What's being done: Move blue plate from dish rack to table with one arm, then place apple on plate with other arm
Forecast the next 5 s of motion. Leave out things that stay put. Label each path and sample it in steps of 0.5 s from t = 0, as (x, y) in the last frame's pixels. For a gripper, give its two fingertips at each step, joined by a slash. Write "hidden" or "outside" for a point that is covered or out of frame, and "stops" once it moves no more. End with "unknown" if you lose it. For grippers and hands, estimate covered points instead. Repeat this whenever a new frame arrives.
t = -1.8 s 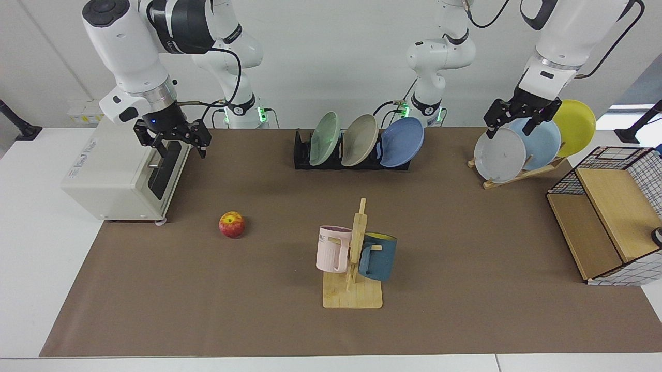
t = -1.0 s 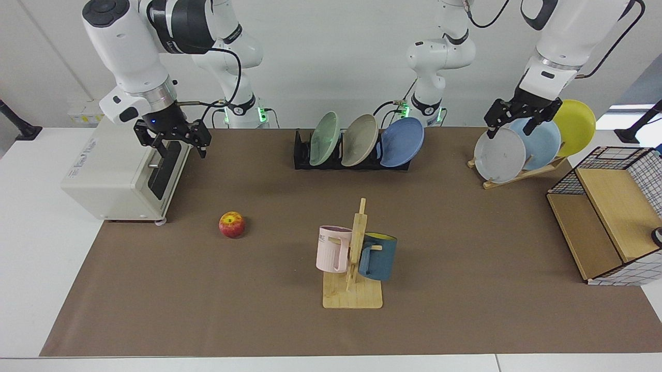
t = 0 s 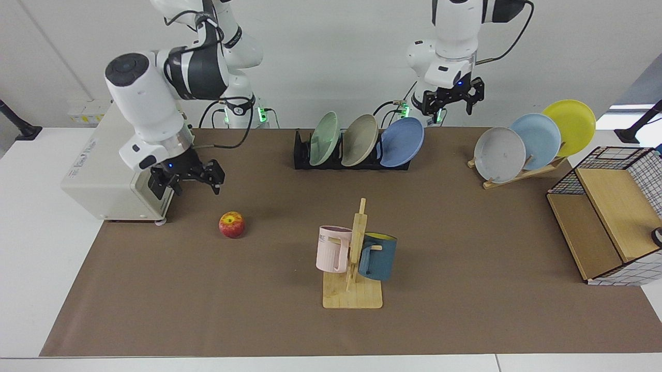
red apple: (232, 224) (232, 224) (232, 224) (232, 224) (223, 223) (208, 197) (200, 174) (199, 174) (200, 176) (204, 178) (209, 178)
blue plate: (400, 143) (400, 143) (400, 143) (400, 143) (400, 143) (401, 145) (405, 148) (421, 148) (433, 164) (419, 192) (384, 200)
robot's left gripper: (435, 122)/(467, 113) (415, 129)/(443, 120) (409, 141)/(435, 131) (413, 143)/(439, 134) (417, 146)/(437, 139) (424, 145)/(428, 143) (428, 141)/(431, 140) (441, 128)/(443, 127) (468, 147)/(470, 146) (454, 177)/(456, 175) (402, 194)/(404, 194)
robot's right gripper: (182, 195)/(217, 194) (204, 228)/(236, 226) (216, 231)/(245, 230) (222, 231)/(244, 230) (216, 231)/(239, 230) (199, 201)/(224, 200) (190, 179)/(217, 178) (189, 179)/(216, 179) (192, 182)/(218, 182) stops

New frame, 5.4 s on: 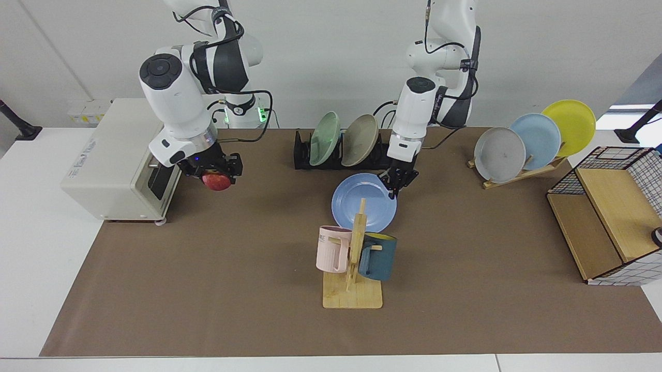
red apple: (217, 178) (235, 178) (242, 179) (244, 178) (258, 176) (306, 168) (335, 173) (343, 188) stops
blue plate: (364, 204) (353, 202) stops
robot's left gripper: (391, 198)/(393, 198) (380, 199)/(381, 199) (375, 198)/(379, 198) (370, 199)/(385, 197) (404, 193)/(430, 186) (481, 157)/(513, 151) (490, 136)/(522, 133) (480, 135)/(513, 133) stops
robot's right gripper: (208, 183)/(233, 183) (226, 183)/(251, 183) (232, 183)/(257, 184) (235, 182)/(259, 183) (244, 183)/(268, 185) (298, 167)/(321, 169) (332, 180)/(353, 183) (334, 192)/(354, 195) (331, 192)/(358, 196) (252, 186)/(284, 188) (174, 172)/(209, 170)

